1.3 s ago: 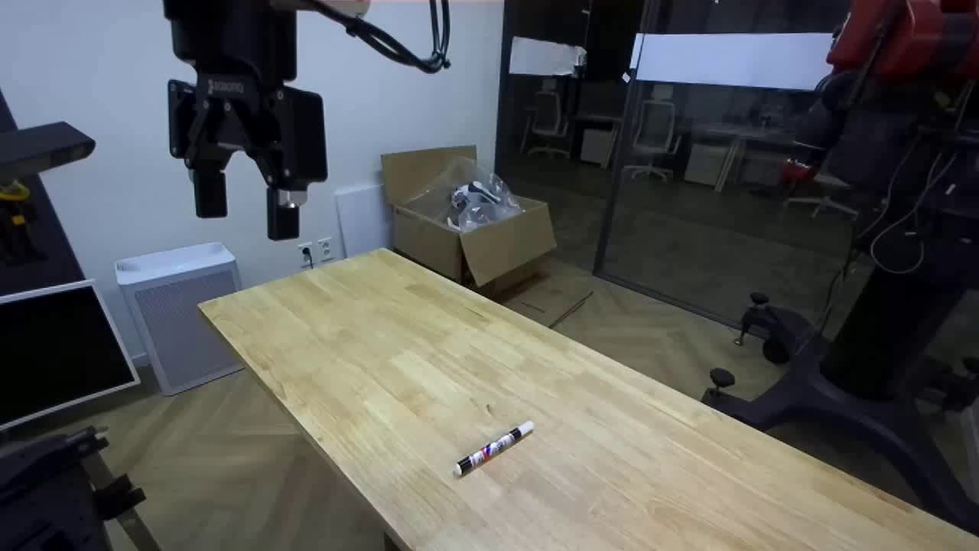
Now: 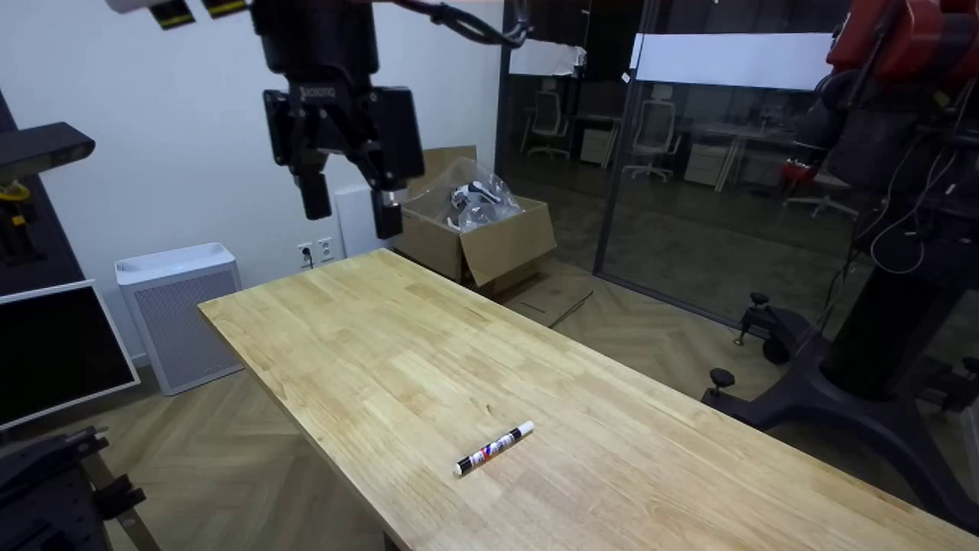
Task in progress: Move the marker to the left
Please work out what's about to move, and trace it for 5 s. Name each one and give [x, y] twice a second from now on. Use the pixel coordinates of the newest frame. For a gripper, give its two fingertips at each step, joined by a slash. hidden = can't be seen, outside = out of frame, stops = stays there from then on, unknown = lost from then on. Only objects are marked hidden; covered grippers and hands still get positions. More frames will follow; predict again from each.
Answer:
gripper: [389, 232]/[323, 216] [548, 301]/[470, 273] [569, 326]/[492, 296] [588, 344]/[518, 307] [566, 372]/[510, 336] [560, 382]/[506, 350] [518, 393]/[471, 368] [488, 424]/[447, 396] [487, 435]/[446, 405] [507, 452]/[464, 418] [518, 460]/[475, 424]

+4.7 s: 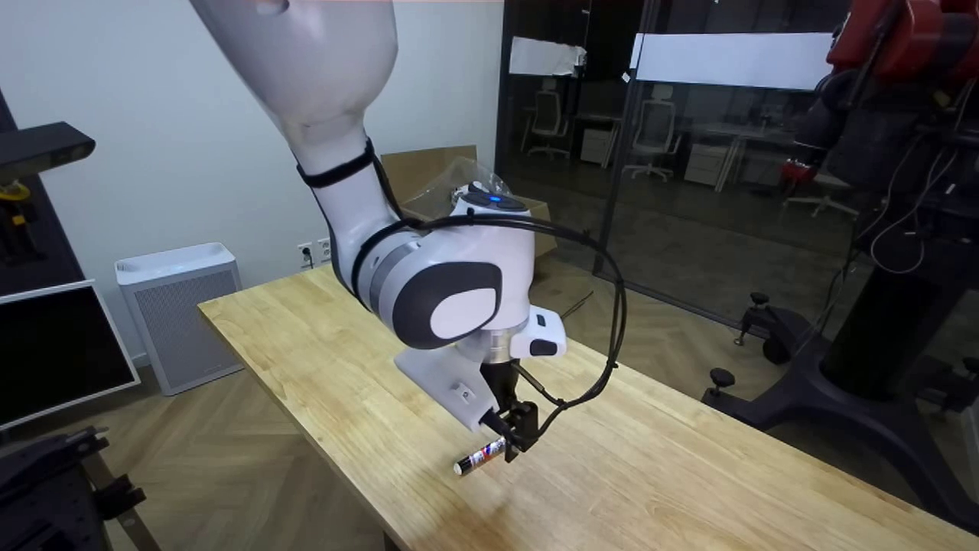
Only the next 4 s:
black and white marker: [494, 448] [494, 448] [494, 448] [498, 435] [503, 422] [507, 404] [495, 378] [473, 372] [465, 370]
gripper: [511, 455]/[468, 419] [520, 463]/[477, 426] [517, 470]/[486, 442] [508, 461]/[499, 452] [503, 457]/[494, 451] [516, 402]/[507, 399] [506, 377]/[498, 374] [472, 374]/[465, 371] [478, 369]/[458, 361]

